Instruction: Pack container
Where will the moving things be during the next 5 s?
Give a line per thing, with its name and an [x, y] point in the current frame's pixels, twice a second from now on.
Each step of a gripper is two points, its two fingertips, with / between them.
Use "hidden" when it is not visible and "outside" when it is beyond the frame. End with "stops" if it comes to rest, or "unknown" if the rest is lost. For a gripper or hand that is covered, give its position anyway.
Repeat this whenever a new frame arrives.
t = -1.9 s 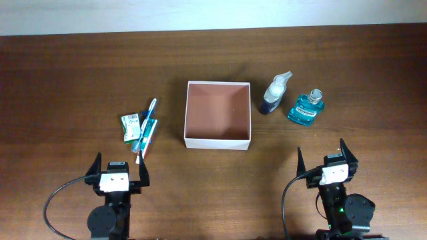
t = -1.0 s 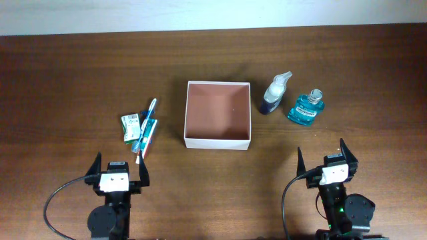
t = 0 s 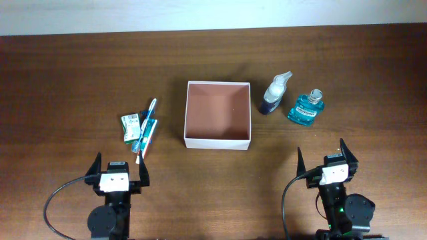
robot's right gripper: [300, 148]/[336, 141] [300, 148]/[336, 141] [300, 148]/[336, 141] [278, 161]/[308, 144] [283, 164]/[312, 141] [324, 116]/[367, 109] [309, 94]/[343, 92] [298, 100]/[328, 101] [308, 98]/[330, 99] [301, 94]/[317, 94] [309, 92]/[329, 97]

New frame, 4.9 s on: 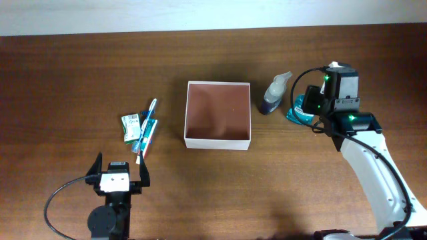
teal mouthwash bottle: [306, 108] [306, 109] [306, 109] [308, 111] [310, 113] [299, 122] [276, 130] [238, 113] [228, 89] [233, 88] [236, 89]
robot's right gripper: [309, 92]/[329, 96] [306, 92]/[324, 98] [307, 92]/[321, 96] [306, 91]/[314, 92] [308, 94]/[315, 95] [314, 107]/[321, 107] [281, 109]/[288, 108] [235, 91]/[241, 89] [222, 69]/[229, 68] [234, 61]/[240, 60] [230, 69]/[236, 67]

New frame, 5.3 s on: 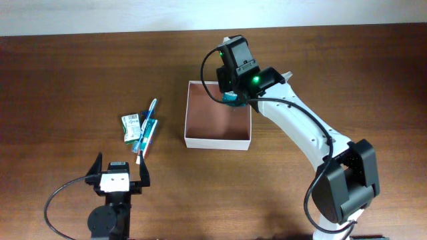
robot's right gripper: [229, 71]/[235, 70] [231, 70]/[237, 69] [228, 71]/[241, 68] [233, 69]/[258, 65] [279, 69]/[315, 73] [275, 75]/[310, 78] [271, 85]/[298, 90] [269, 83]/[290, 88] [272, 82]/[283, 85] [274, 83]/[281, 83] [269, 83]/[287, 83]

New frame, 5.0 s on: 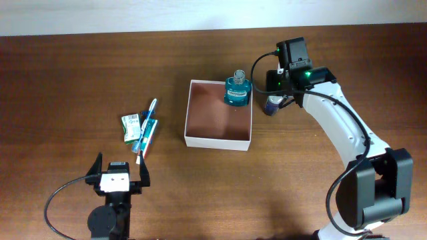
clear pump bottle with dark blue liquid: [276, 96] [275, 96] [274, 95] [275, 99] [278, 106] [268, 109] [251, 114] [241, 112] [240, 113] stops
robot's right gripper: [270, 83]/[286, 83] [269, 77]/[284, 77] [272, 77]/[282, 78] [274, 80]/[283, 80] [277, 89]/[286, 88] [263, 90]/[274, 88] [244, 91]/[254, 88] [235, 92]/[245, 90] [233, 95]/[243, 93] [232, 98]/[243, 96] [230, 100]/[247, 97]

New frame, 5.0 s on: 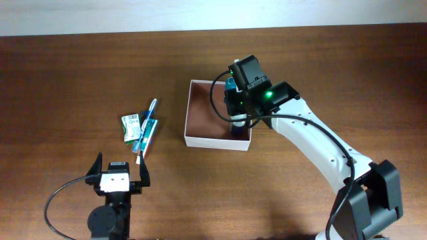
robot's right gripper: [230, 101]/[248, 98] [244, 92]/[265, 89] [289, 90]/[289, 90] [277, 94]/[277, 94] [270, 90]/[270, 90] [262, 90]/[262, 90] [261, 93]/[261, 93] [252, 92]/[252, 92] [249, 92]/[249, 92] [277, 95]/[300, 108] [287, 96]/[311, 110]

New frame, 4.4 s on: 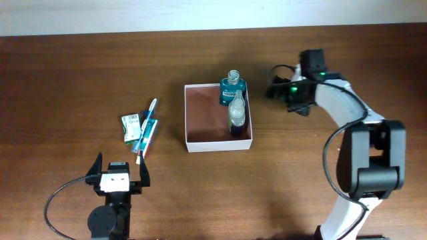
green and white soap packet: [131, 128] [131, 128] [131, 128] [131, 128] [131, 128] [131, 128] [131, 128] [131, 128] [132, 129] [130, 129] [121, 109]
robot's left gripper: [102, 154]/[140, 152] [102, 154]/[140, 152] [102, 150]/[140, 150] [109, 145]/[147, 150] [110, 109]/[148, 115] [104, 130]/[135, 121] [107, 122]/[137, 113] [111, 122]/[139, 115] [117, 125]/[142, 122] [123, 124]/[138, 122] [112, 102]/[129, 100]
robot's right gripper: [267, 94]/[290, 107] [287, 96]/[311, 110] stops

